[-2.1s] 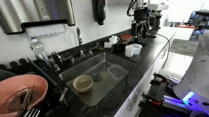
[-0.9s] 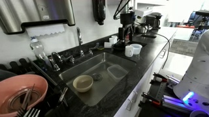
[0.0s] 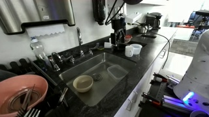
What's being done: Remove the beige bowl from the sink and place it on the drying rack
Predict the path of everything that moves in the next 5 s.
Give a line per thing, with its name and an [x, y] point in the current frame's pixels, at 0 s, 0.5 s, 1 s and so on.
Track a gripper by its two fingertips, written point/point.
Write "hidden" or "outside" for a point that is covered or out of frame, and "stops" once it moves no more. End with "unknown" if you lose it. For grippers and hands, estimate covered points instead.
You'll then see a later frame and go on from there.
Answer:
gripper: [122, 43]/[117, 48] [110, 47]/[104, 53] [101, 56]/[95, 62] [101, 55]/[94, 62] [100, 56]/[94, 62] [98, 62]/[91, 68] [97, 66]/[89, 71] [97, 66]/[89, 71] [97, 72]/[89, 77] [97, 77]/[90, 82] [95, 80]/[90, 83]

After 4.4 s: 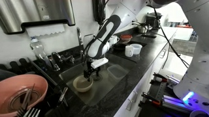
beige bowl: [83, 84] [83, 83] [82, 83] [82, 81] [78, 73] [74, 66] [68, 58] [52, 49] [33, 46] [19, 51] [8, 58]
gripper: [97, 76]/[89, 81] [95, 80]/[90, 83] [93, 81]/[92, 82] [89, 77]/[89, 78] [88, 73]/[87, 73] [85, 65]/[84, 65] [78, 54]/[77, 55] [63, 44]/[63, 45] [47, 38]/[47, 39] [29, 45]/[28, 45] [19, 49]/[18, 49]

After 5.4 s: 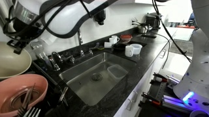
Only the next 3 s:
beige bowl: [7, 60] [13, 67] [14, 70] [15, 72] [16, 74] stops
gripper: [18, 52]/[17, 52] [23, 58]/[23, 58] [27, 65]/[27, 65] [31, 68]/[28, 72] [32, 62]/[24, 72] [33, 50]/[23, 61] [52, 45]/[41, 53]

